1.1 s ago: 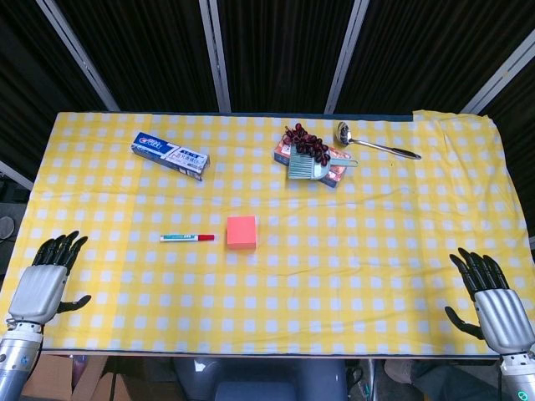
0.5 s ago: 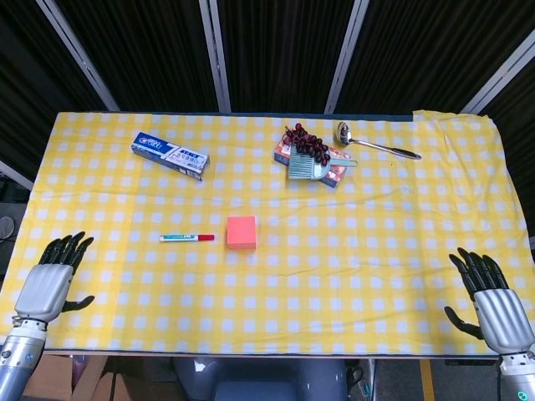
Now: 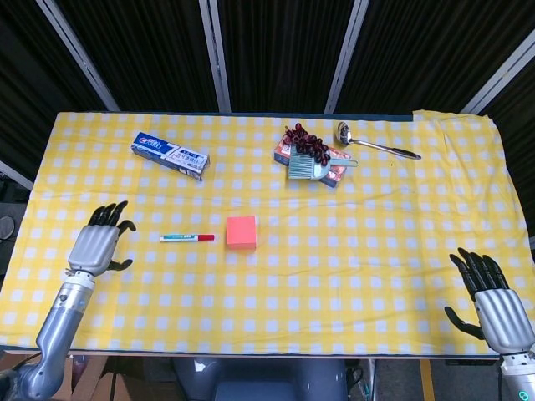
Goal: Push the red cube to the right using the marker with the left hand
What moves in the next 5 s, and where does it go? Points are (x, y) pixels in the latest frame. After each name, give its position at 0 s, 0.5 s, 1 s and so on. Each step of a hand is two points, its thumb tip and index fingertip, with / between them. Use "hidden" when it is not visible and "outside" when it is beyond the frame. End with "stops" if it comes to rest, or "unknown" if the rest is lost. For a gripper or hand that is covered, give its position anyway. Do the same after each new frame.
marker with red cap: (187, 238) (187, 238) (187, 238) (187, 239) (184, 238) (188, 234) (206, 233) (226, 235) (243, 236) (262, 239) (280, 244)
red cube: (242, 232) (242, 232) (242, 232) (242, 232) (242, 232) (242, 233) (247, 234) (267, 236) (284, 239) (302, 244) (320, 250)
left robot hand: (132, 261)/(135, 230) (167, 247)/(169, 231) (175, 245)/(177, 234) (179, 245)/(181, 235) (176, 242)/(178, 235) (182, 238)/(183, 231) (201, 237)/(202, 231) (219, 238)/(221, 231) (236, 239)/(237, 233) (254, 242)/(256, 235) (271, 246)/(273, 239)

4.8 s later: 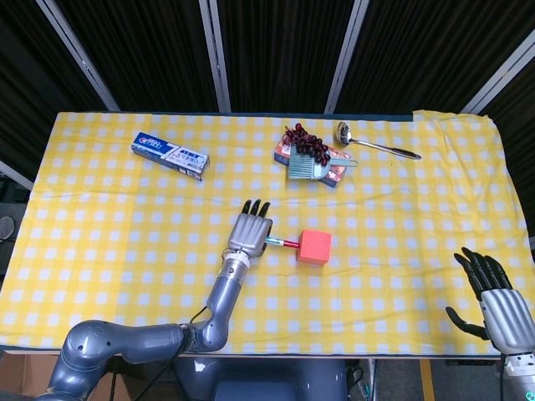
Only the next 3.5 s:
marker with red cap: (273, 241) (289, 250) (298, 250) (305, 250) (307, 248) (298, 246) (254, 237) (201, 239)
red cube: (313, 247) (329, 254) (338, 254) (345, 255) stops
left robot hand: (265, 243)/(267, 236) (280, 251)/(283, 244) (288, 251)/(291, 245) (296, 251)/(299, 244) (299, 250)/(302, 243) (290, 248)/(293, 241) (246, 239)/(248, 233) (192, 243)/(194, 235)
right robot hand: (446, 307)/(454, 254) (447, 307)/(456, 254) (448, 307)/(457, 254) (450, 307)/(460, 254) (454, 307)/(465, 253) (456, 307)/(468, 254) (452, 307)/(463, 254) (449, 307)/(457, 254)

